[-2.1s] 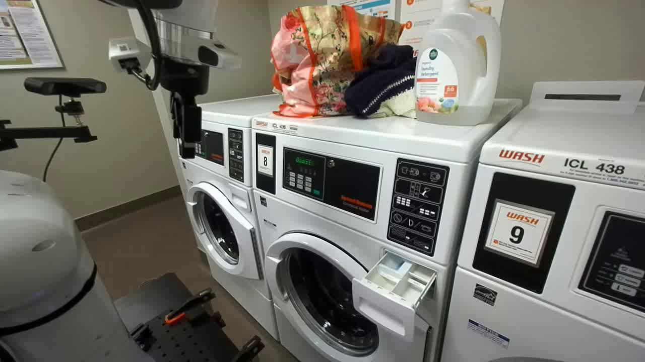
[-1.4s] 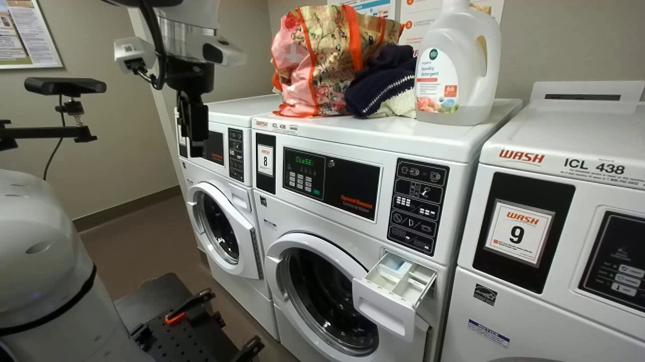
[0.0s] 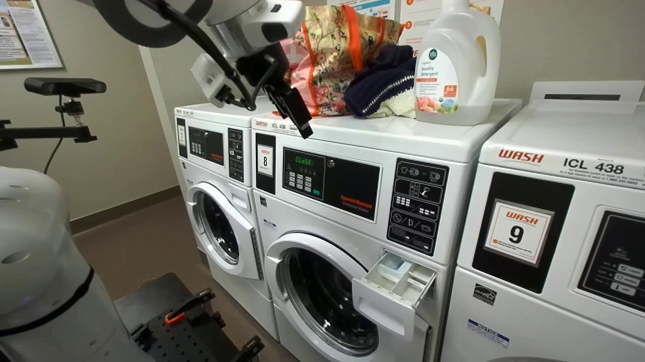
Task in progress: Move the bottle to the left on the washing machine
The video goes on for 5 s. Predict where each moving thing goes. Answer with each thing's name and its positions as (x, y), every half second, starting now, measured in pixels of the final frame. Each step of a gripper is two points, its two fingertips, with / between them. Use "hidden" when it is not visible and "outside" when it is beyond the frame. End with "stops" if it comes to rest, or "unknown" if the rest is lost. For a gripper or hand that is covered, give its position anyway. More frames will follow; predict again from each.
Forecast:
gripper: (308, 134)/(288, 117) (343, 121)/(320, 105) (383, 107)/(356, 93) (425, 72)/(390, 64) (449, 59)/(409, 55) (452, 57)/(412, 54) (473, 52)/(431, 54) (488, 45)/(445, 51) (484, 36)/(442, 44) (508, 26)/(460, 36) (514, 19)/(464, 30)

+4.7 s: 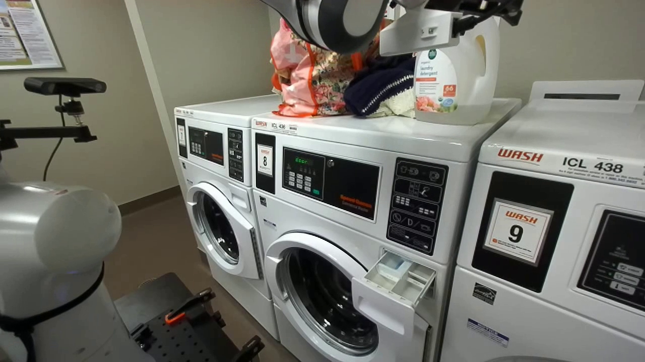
white laundry detergent bottle: (457, 63) (457, 63) (457, 63) (457, 63) (457, 63) (457, 63) (457, 63) (460, 62) (464, 61) (466, 49) (447, 35)
gripper: (516, 17)/(466, 29) (519, 26)/(467, 36) (517, 39)/(467, 45) (516, 42)/(467, 46) (518, 45)/(469, 50) (524, 43)/(476, 48) (520, 48)/(483, 51) (507, 52)/(493, 53) (511, 53)/(499, 54) (525, 36)/(512, 36) (504, 15)/(491, 17)

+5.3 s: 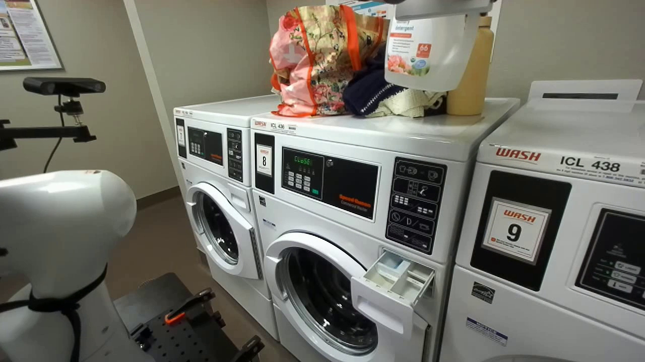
white laundry detergent bottle: (433, 28) (396, 32) (364, 43) (342, 57) (319, 63) (302, 64) (286, 65) (278, 66) (283, 67) (285, 67) (290, 67)
gripper: (484, 10)/(471, 12) (442, 14)/(431, 16) (406, 29)/(396, 31) (383, 44)/(374, 45) (358, 52)/(349, 53) (333, 52)/(324, 53) (311, 56)/(303, 56) (313, 62)/(306, 62) (313, 65)/(306, 65) (315, 65)/(308, 65) (321, 59)/(311, 59)

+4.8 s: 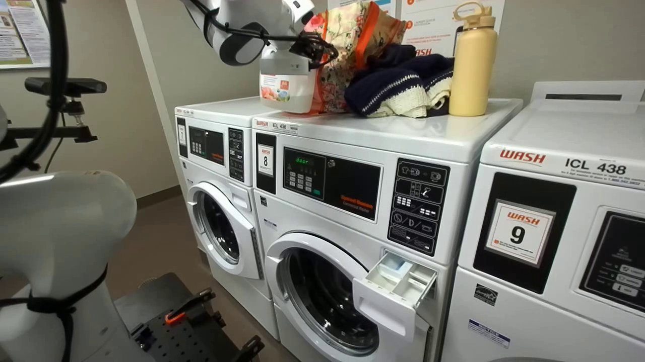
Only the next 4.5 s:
gripper: (318, 63)/(311, 63) (329, 55)/(310, 56) (337, 56)/(311, 57) (342, 59)/(316, 61) (343, 63)/(316, 62) (343, 68)/(316, 65) (343, 70)/(316, 67) (345, 66)/(316, 63) (353, 58)/(322, 56) (369, 40)/(336, 39)

